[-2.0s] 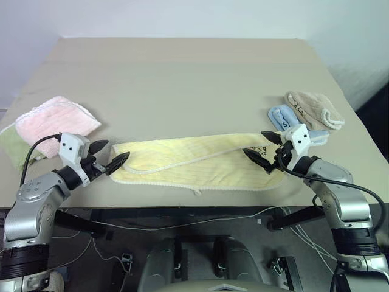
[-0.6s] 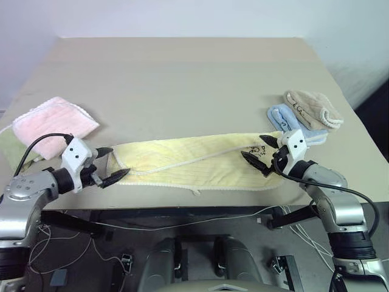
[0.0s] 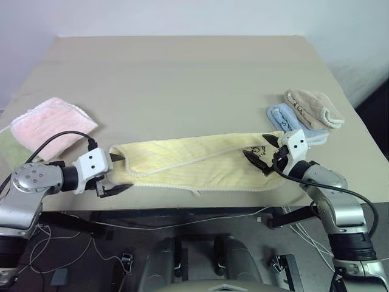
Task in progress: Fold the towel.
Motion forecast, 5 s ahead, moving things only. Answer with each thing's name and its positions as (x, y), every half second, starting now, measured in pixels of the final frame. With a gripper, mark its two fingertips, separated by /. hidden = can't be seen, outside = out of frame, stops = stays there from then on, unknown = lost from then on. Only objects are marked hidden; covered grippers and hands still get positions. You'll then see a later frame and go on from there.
yellow towel: (199, 164) (199, 164) (199, 163) (199, 163) (199, 163) (199, 162) (199, 162) (199, 162) (194, 148) (190, 135) (187, 140)
left gripper: (125, 158)/(134, 184) (125, 151)/(132, 179) (129, 151)/(133, 175) (136, 153)/(136, 172) (133, 150)/(134, 158) (130, 142)/(132, 146) (129, 141)/(132, 144) (129, 142)/(132, 145) (117, 138)/(120, 141) (105, 134)/(109, 137) (99, 149)/(103, 152)
right gripper: (262, 135)/(243, 150) (263, 135)/(243, 150) (262, 134)/(243, 149) (262, 134)/(242, 148) (269, 128)/(252, 147) (278, 122)/(265, 146) (275, 124)/(268, 141) (269, 133)/(270, 136) (273, 131)/(273, 135) (276, 130)/(276, 134) (276, 143)/(277, 147)

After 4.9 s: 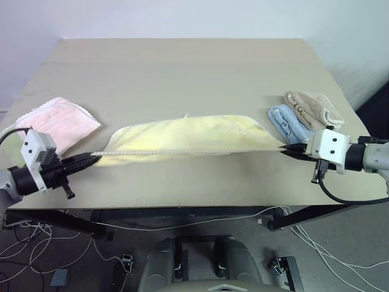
yellow towel: (188, 139) (184, 141) (184, 137) (184, 137) (184, 137) (184, 137) (184, 137) (185, 137) (187, 136) (180, 137) (176, 137)
left gripper: (98, 153)/(102, 156) (101, 134)/(106, 136) (111, 128)/(115, 130) (104, 130)/(119, 141) (96, 119)/(120, 134) (131, 131)/(148, 153) (144, 139)/(159, 162) (147, 141)/(162, 164) (148, 141)/(163, 164) (152, 142)/(167, 164) (154, 145)/(170, 168)
right gripper: (279, 147)/(280, 151) (264, 125)/(264, 128) (252, 113)/(252, 116) (251, 104)/(246, 122) (270, 108)/(250, 128) (258, 138)/(251, 135) (258, 143)/(253, 130) (259, 139)/(255, 130) (252, 135)/(250, 132) (220, 137)/(218, 138) (199, 141)/(197, 143)

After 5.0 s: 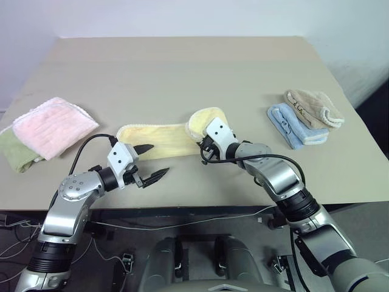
yellow towel: (176, 137) (176, 137) (176, 137) (175, 138) (175, 138) (176, 137) (165, 132) (153, 128) (160, 128) (174, 132) (181, 134)
left gripper: (154, 145)/(170, 168) (156, 150)/(173, 169) (142, 148)/(162, 150) (128, 162)/(148, 155) (121, 158)/(129, 145) (120, 150)/(126, 140) (104, 131)/(109, 124) (88, 112)/(92, 108) (123, 107)/(129, 107) (168, 116)/(179, 121) (176, 113)/(198, 124)
right gripper: (199, 141)/(197, 143) (206, 128)/(192, 145) (210, 113)/(208, 114) (202, 128)/(200, 130) (205, 102)/(204, 105) (211, 96)/(210, 97) (213, 101)/(211, 103) (215, 106)/(213, 108) (218, 107)/(216, 110) (221, 108)/(219, 110) (222, 108)/(221, 110)

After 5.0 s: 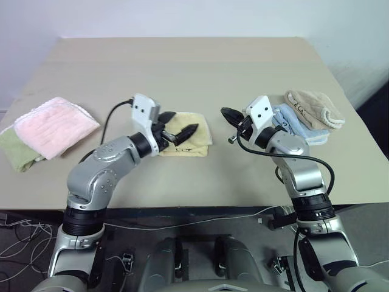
yellow towel: (181, 134) (181, 135) (180, 136) (180, 135) (179, 134) (178, 133) (177, 132) (267, 64) (324, 99) (328, 99) (328, 99)
left gripper: (176, 113)/(198, 124) (158, 115)/(165, 117) (170, 137)/(173, 139) (127, 122)/(131, 123) (134, 141)/(137, 141) (138, 142)/(141, 143) (142, 144)/(145, 145) (153, 142)/(156, 143) (167, 141)/(170, 142) (170, 142)/(173, 144) (170, 144)/(172, 145)
right gripper: (222, 108)/(221, 110) (196, 109)/(194, 112) (191, 136)/(190, 138) (210, 124)/(204, 128) (199, 133)/(195, 129) (193, 134)/(191, 132) (188, 136)/(186, 134) (273, 66)/(272, 63) (326, 109)/(325, 106) (328, 109)/(326, 95) (357, 102)/(362, 86)

